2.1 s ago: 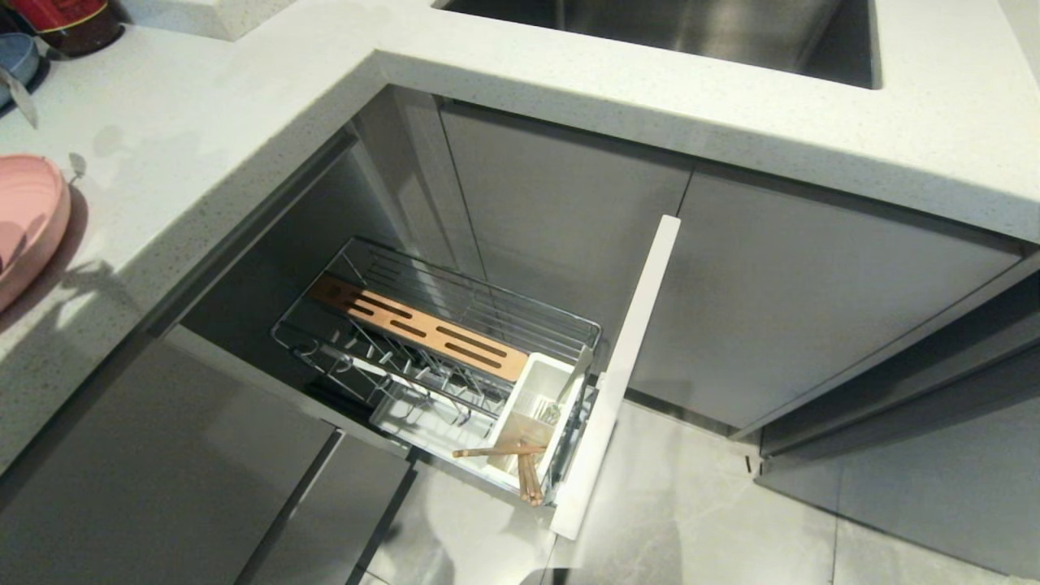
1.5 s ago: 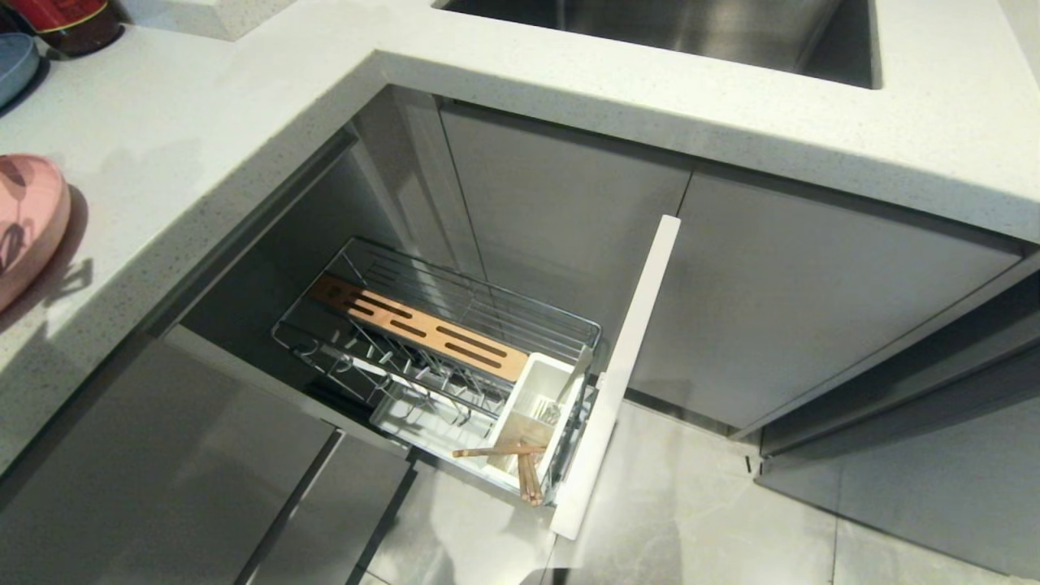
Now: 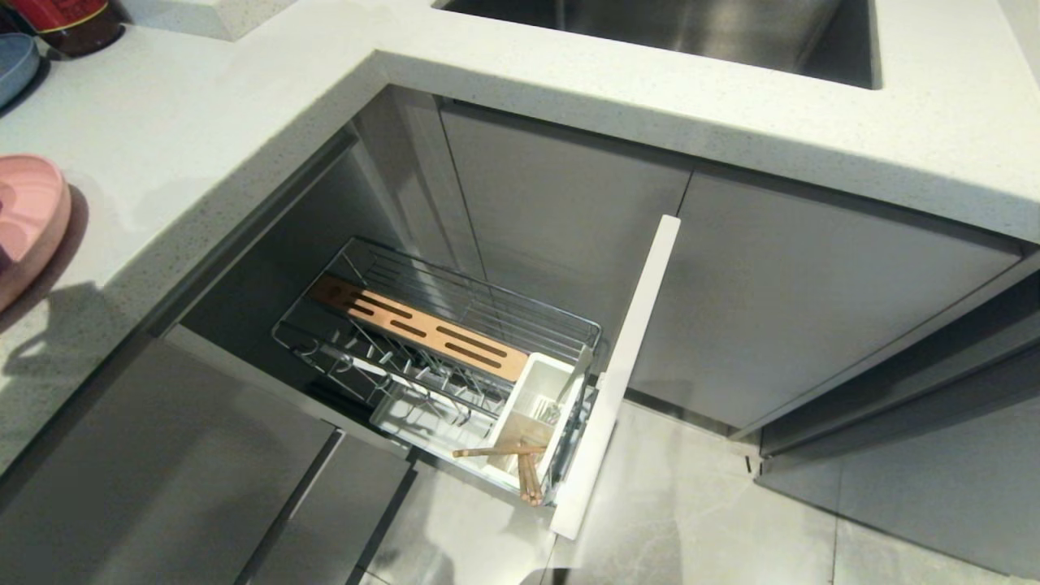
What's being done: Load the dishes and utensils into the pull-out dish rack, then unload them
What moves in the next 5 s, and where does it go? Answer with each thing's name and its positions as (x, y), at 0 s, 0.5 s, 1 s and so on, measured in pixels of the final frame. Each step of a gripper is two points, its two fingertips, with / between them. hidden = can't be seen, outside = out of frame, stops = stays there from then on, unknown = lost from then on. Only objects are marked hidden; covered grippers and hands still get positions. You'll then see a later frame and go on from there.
robot's left gripper: outside outside outside outside/(18, 215) outside outside outside (378, 232)/(379, 231) (447, 380)/(448, 380) (461, 438)/(463, 438) (465, 451)/(470, 451)

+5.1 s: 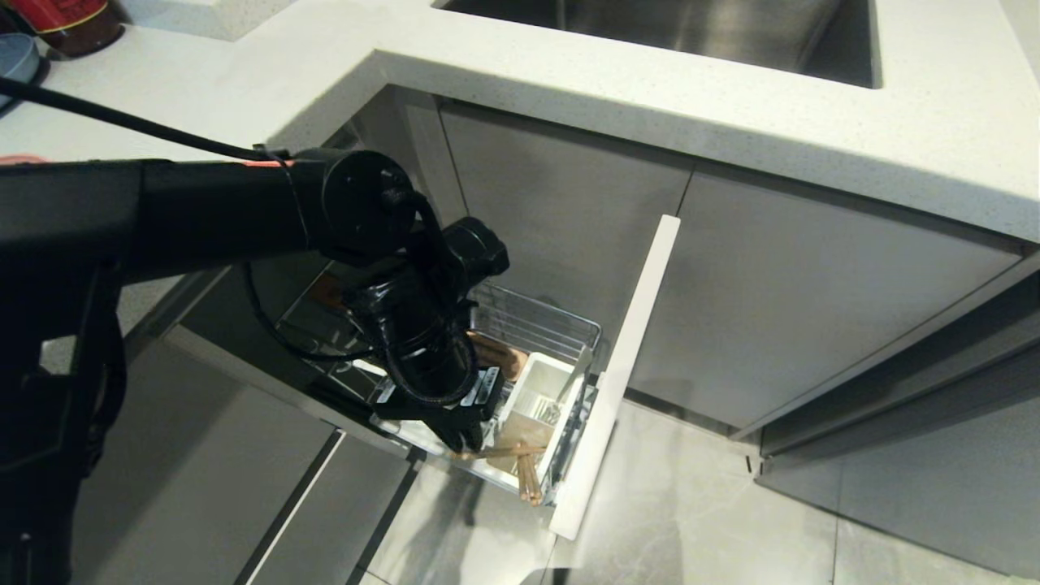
pair of wooden chopsticks: (501, 450) (501, 450) (501, 450) (501, 450) (501, 450) (499, 452) (501, 455) (482, 457) (450, 440) (416, 423) (374, 393)
robot's left gripper: (461, 452)/(474, 453) (439, 458)/(500, 464) (427, 481)/(503, 495) (429, 488)/(508, 505) (429, 488)/(510, 504) (468, 484)/(499, 489) (479, 486)/(490, 488) (458, 491)/(470, 494) (430, 479)/(444, 482) (396, 465)/(410, 469) (350, 456)/(364, 461)

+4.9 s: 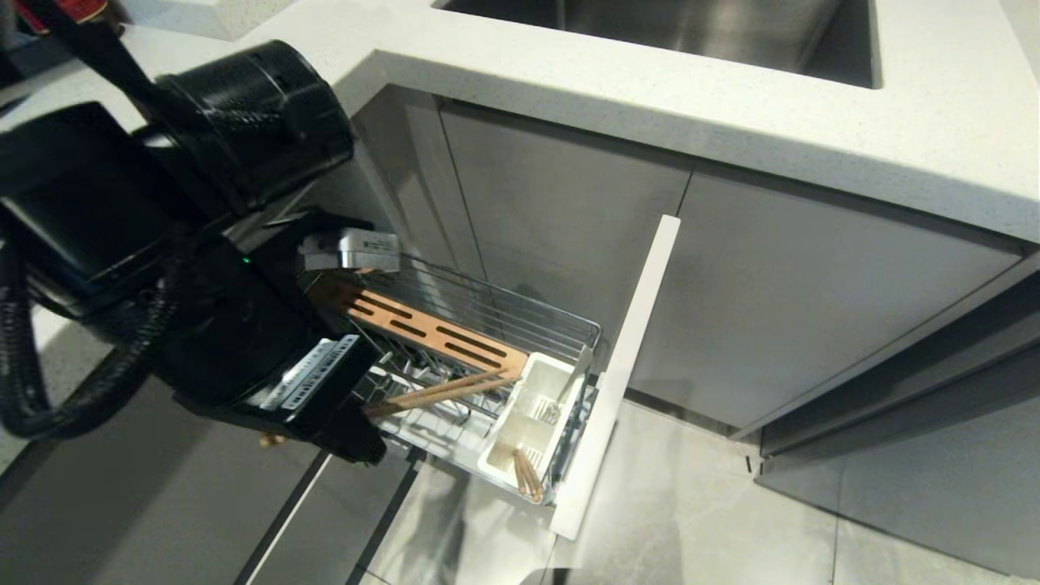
pair of wooden chopsticks: (387, 408) (294, 296) (201, 184) (49, 69) hidden hidden hidden hidden hidden hidden hidden
robot's left gripper: (359, 459)/(373, 464) (254, 413)/(268, 419) (149, 283)/(160, 281) outside outside outside outside outside outside outside outside/(6, 242)

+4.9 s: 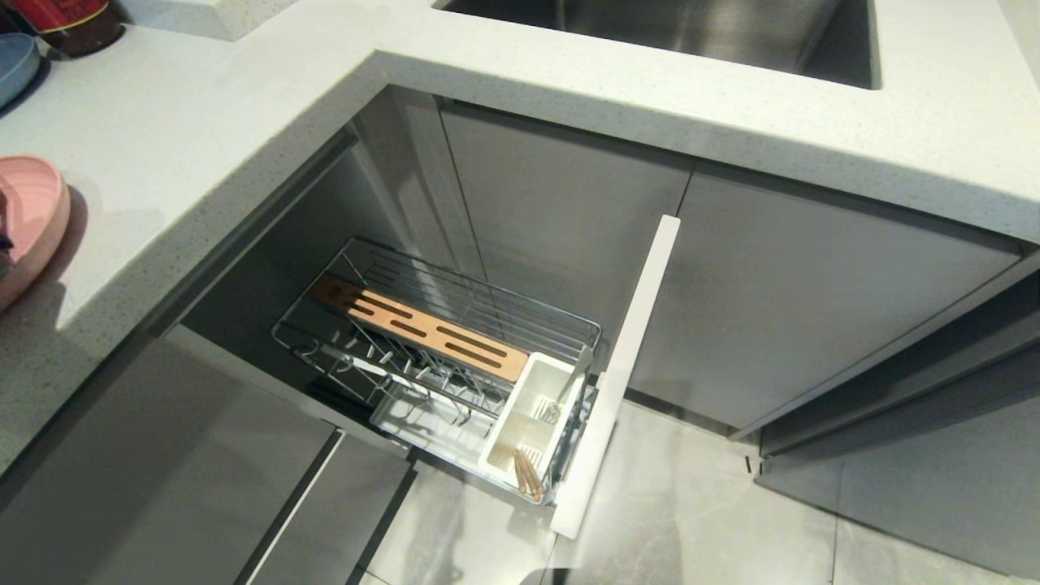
robot's left gripper: outside/(5, 248) outside outside outside outside outside outside outside outside stops

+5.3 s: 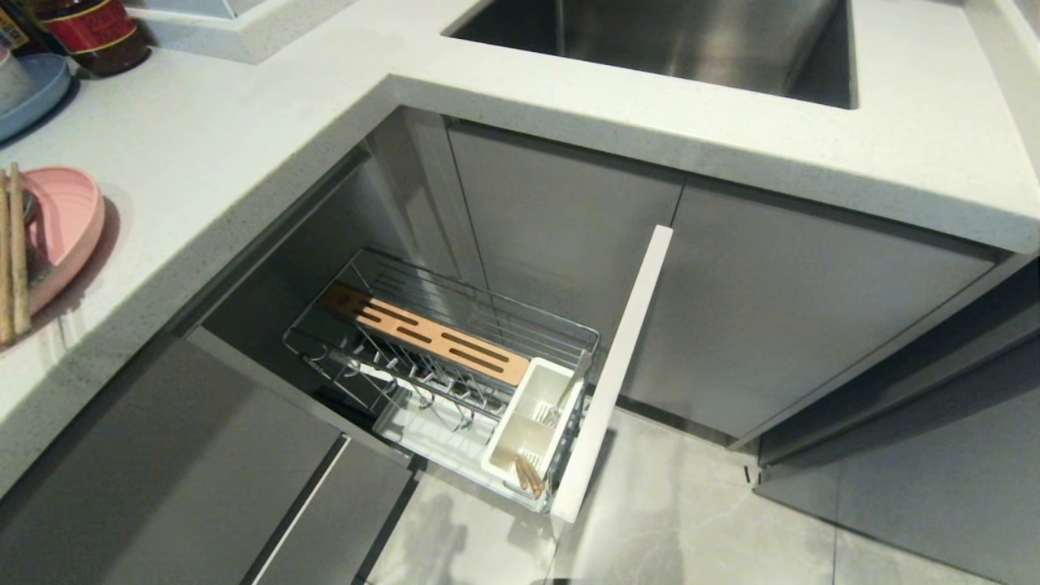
pair of wooden chopsticks: (11, 253) (97, 262) (162, 274) (212, 290) (253, 308) (279, 321) stops
pull-out dish rack drawer: (484, 384) (489, 408) (494, 430) (499, 451) (504, 467) (507, 478) stops
metal spoon: (15, 244) (94, 253) (161, 268) (211, 286) (251, 305) (277, 319) stops

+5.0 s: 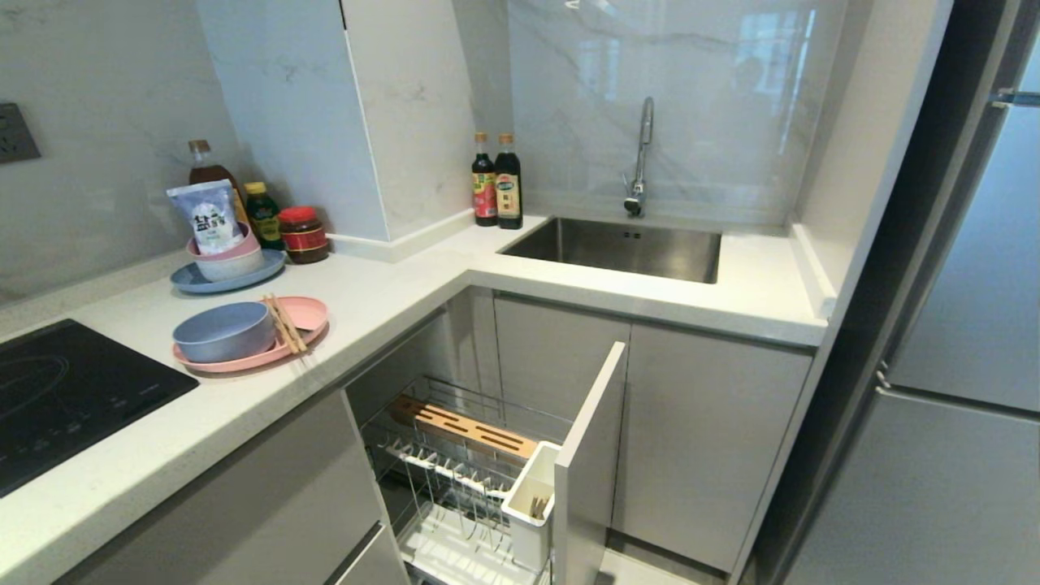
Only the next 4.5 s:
pull-out dish rack drawer: (509, 481) (509, 481) (509, 481) (509, 481) (509, 481) (505, 480) (500, 478) (487, 471) (470, 462) (453, 453)
robot's left gripper: outside (293, 157)/(295, 156) (520, 327)/(522, 327) (566, 364)/(567, 364) (591, 419)/(592, 419) (590, 442)/(591, 443) (577, 436)/(578, 436) (556, 419)/(557, 420) (527, 408)/(528, 408) (484, 392)/(485, 393)

